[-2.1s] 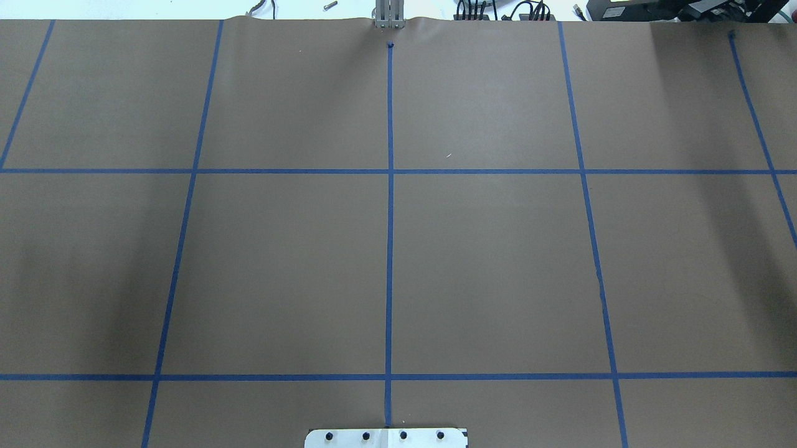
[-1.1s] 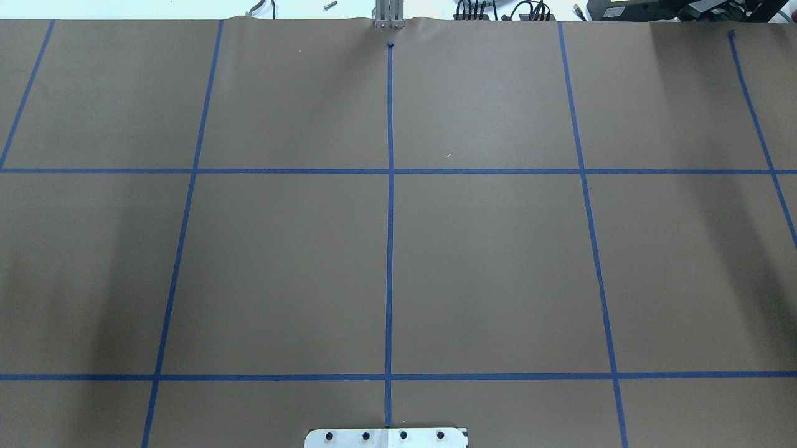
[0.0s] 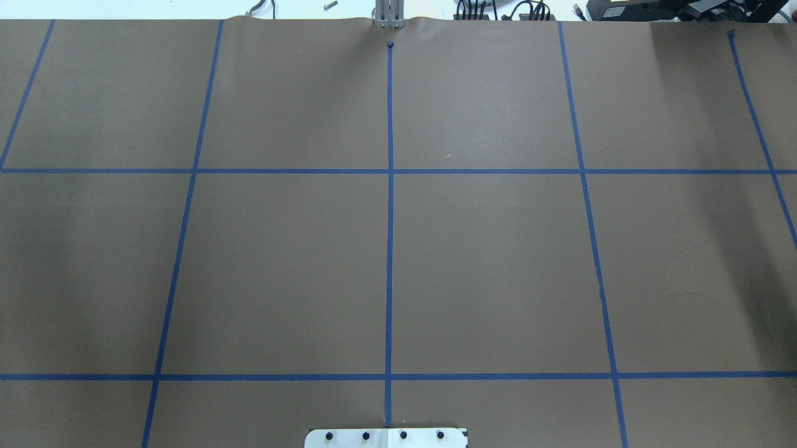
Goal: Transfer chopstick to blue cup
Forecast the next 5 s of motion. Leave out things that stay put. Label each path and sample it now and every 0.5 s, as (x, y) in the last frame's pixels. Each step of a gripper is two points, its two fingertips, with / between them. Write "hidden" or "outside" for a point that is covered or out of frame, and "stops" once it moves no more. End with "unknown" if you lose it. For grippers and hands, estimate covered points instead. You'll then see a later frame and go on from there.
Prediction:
blue cup: hidden hidden hidden hidden hidden hidden (94, 149) (256, 146) (367, 156) (383, 185) (395, 204)
robot's left gripper: outside outside outside outside outside outside (103, 154)/(105, 153) (273, 148)/(276, 147) (344, 149)/(347, 148) (362, 186)/(364, 185) (373, 200)/(375, 200)

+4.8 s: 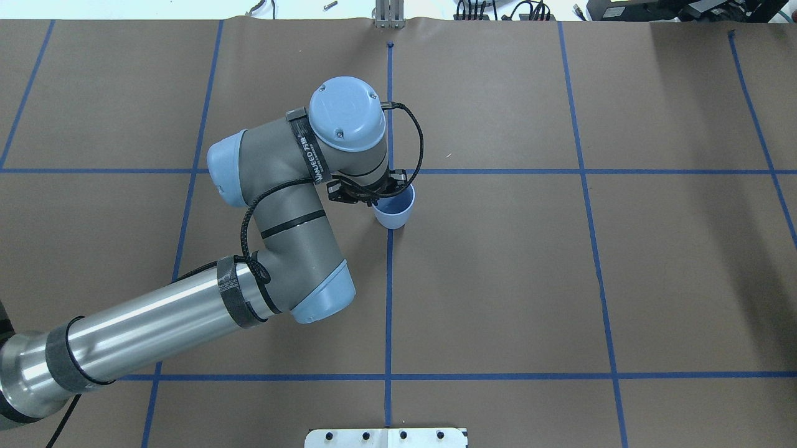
robot's left gripper: (369, 199)/(371, 199) (375, 201)/(378, 201) (365, 198)/(398, 193) (348, 193)/(398, 183) (324, 186)/(374, 175) (314, 184)/(363, 174) (310, 185)/(359, 175) stops

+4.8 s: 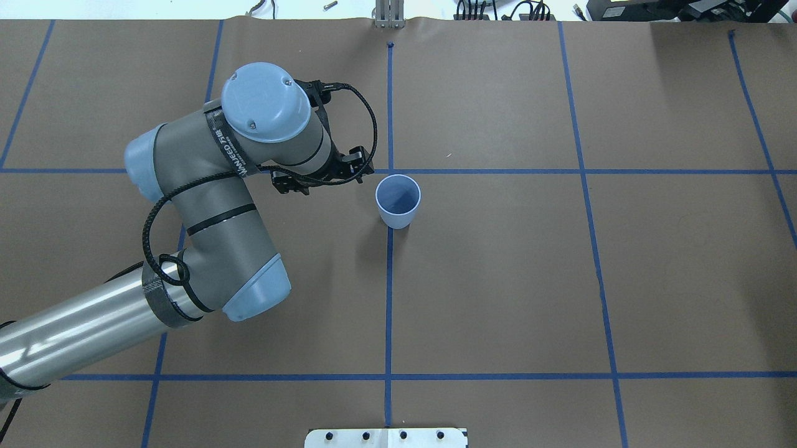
pink chopstick: hidden hidden hidden hidden hidden hidden hidden hidden (695, 100) (571, 115) (505, 132)
robot's left gripper: (308, 188)/(356, 177) (308, 188)/(356, 177) (308, 188)/(356, 178) (308, 189)/(357, 179) (308, 190)/(357, 180) (309, 191)/(357, 181) (308, 190)/(356, 180) (281, 177)/(328, 169) (215, 154)/(263, 151) (153, 142)/(200, 143) (145, 142)/(193, 143)
robot's right gripper: outside outside outside outside outside outside outside outside (727, 84)/(733, 87) (582, 101)/(588, 104) (490, 125)/(496, 128)

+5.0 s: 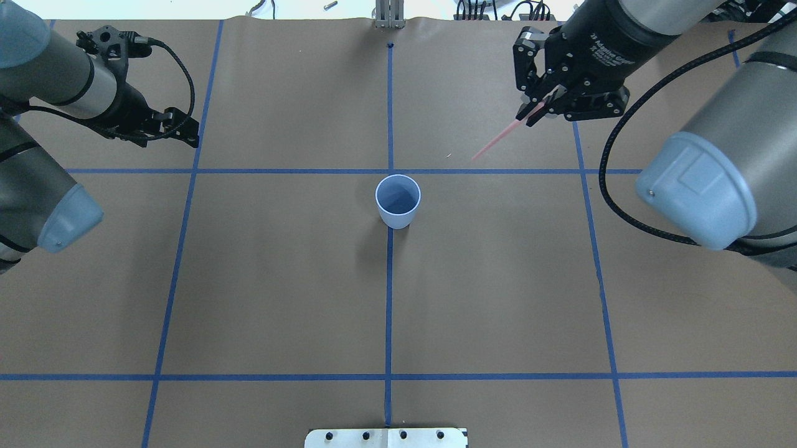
pink chopstick: (508, 131) (464, 144) (420, 158) (418, 166) (415, 182) (420, 204) stops
robot's left gripper: (146, 142)/(193, 143) (138, 148)/(186, 150) (138, 149)/(186, 151) (139, 149)/(186, 150) (139, 148)/(187, 150) (140, 147)/(188, 149) (115, 132)/(163, 135) (34, 105)/(84, 115) outside/(6, 99) outside outside
robot's right gripper: (496, 124)/(502, 127) (430, 131)/(435, 135) (425, 144)/(430, 148) (420, 155)/(425, 158) (413, 159)/(425, 167) (418, 123)/(465, 157) (543, 83)/(594, 120) (663, 105)/(715, 120) (722, 124)/(771, 127) (744, 127)/(790, 128) (752, 121)/outside

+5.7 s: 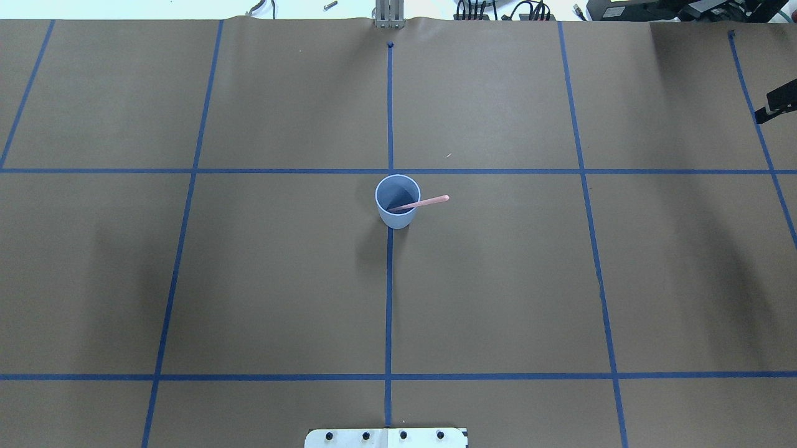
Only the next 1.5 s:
robot's right gripper: (752, 121)/outside (758, 115)/outside (768, 111)/outside (768, 112)/outside

